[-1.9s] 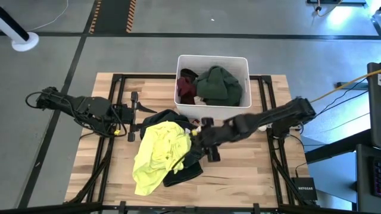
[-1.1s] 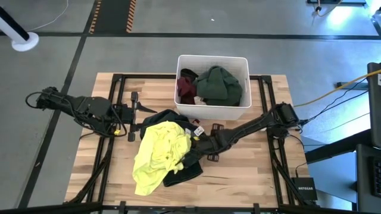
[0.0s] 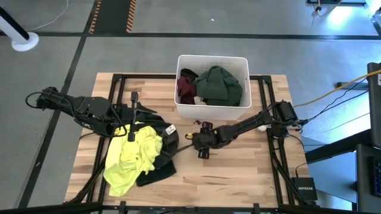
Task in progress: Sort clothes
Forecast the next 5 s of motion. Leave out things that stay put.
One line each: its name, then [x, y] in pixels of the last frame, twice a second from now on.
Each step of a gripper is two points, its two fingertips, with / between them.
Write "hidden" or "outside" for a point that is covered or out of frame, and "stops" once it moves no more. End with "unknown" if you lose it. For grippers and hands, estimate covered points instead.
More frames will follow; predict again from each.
small pink garment: [196, 131] [197, 130] [200, 128] [202, 122] [204, 116] [215, 90] [218, 79] [218, 79] [207, 87] [194, 96] [191, 98]
robot's right gripper: [197, 144]/[199, 136] [200, 139]/[201, 133] [203, 137]/[203, 136] [200, 133]/[200, 133] [204, 118]/[204, 118] [219, 91]/[220, 90] [221, 76]/[222, 76] [220, 78]/[222, 76] [217, 76]/[222, 70] [202, 107]/[204, 98] [186, 141]/[186, 132]

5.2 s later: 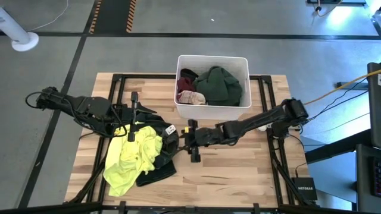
neon yellow shirt: [132, 157] [132, 157] [134, 156] [145, 154] [156, 152] [168, 156] stops
dark jeans: [151, 147] [151, 147] [152, 146] [161, 144] [170, 142] [177, 144] stops
robot's right gripper: [179, 148]/[179, 138] [173, 148]/[173, 139] [170, 148]/[171, 139] [183, 145]/[183, 137] [203, 145]/[203, 137] [220, 146]/[219, 138] [209, 147]/[209, 139] [186, 151]/[185, 141] [176, 142]/[177, 131] [181, 149]/[180, 132] [178, 147]/[177, 132]

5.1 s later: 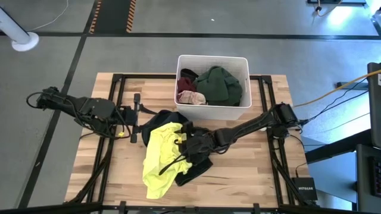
neon yellow shirt: [168, 157] [168, 157] [168, 157] [180, 137] [192, 116] [203, 97] [214, 80] [225, 64] [222, 70] [215, 82] [216, 82]
robot's right gripper: [176, 146]/[175, 131] [175, 145]/[174, 133] [177, 140]/[176, 138] [177, 132]/[177, 130] [193, 99]/[194, 97] [229, 47]/[231, 45] [264, 1]/[267, 0] [248, 9]/[251, 8] [223, 52]/[224, 51] [217, 73]/[218, 72] [215, 78]/[219, 74]

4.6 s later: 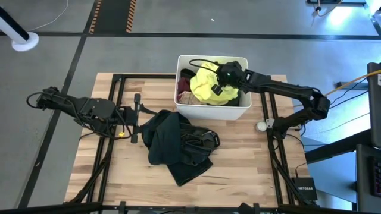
robot's right gripper: [216, 76]/[217, 75] [214, 74]/[219, 69] [214, 68]/[220, 60] [216, 79]/[222, 70] [222, 81]/[228, 71] [218, 100]/[221, 90] [201, 136]/[200, 125] [195, 150]/[195, 140] [190, 149]/[192, 140] [190, 143]/[192, 132] [189, 149]/[191, 138]

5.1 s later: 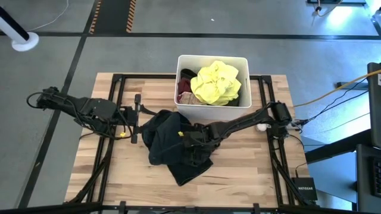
dark jeans: [179, 145] [177, 149] [175, 147] [175, 145] [173, 143] [174, 140] [182, 133] [190, 124] [200, 102] [202, 112] [202, 112]
robot's left gripper: [159, 116]/[159, 125] [159, 116]/[159, 125] [159, 115]/[159, 125] [159, 115]/[159, 125] [159, 115]/[159, 125] [159, 115]/[159, 125] [155, 101]/[157, 110] [147, 89]/[151, 98] stops
robot's right gripper: [190, 151]/[191, 140] [186, 154]/[186, 143] [183, 153]/[183, 143] [185, 144]/[186, 142] [185, 141]/[185, 140] [185, 135]/[185, 134] [196, 121]/[196, 120] [220, 89]/[220, 88] [235, 54]/[235, 53] [228, 71]/[230, 70] [229, 68]/[236, 63]

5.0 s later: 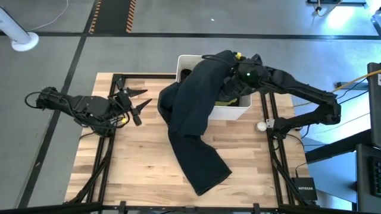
dark jeans: [202, 112] [202, 112] [202, 112] [202, 112] [199, 112] [197, 97] [210, 79] [218, 74] [216, 81] [213, 81] [212, 81]
robot's right gripper: [229, 68]/[236, 63] [222, 91]/[228, 80] [215, 140]/[217, 129] [201, 139]/[204, 129] [185, 133]/[188, 123] [186, 102]/[187, 100] [229, 41]/[229, 41] [247, 28]/[247, 28] [219, 64]/[219, 63] [206, 83]/[207, 82] [205, 82]/[209, 77]

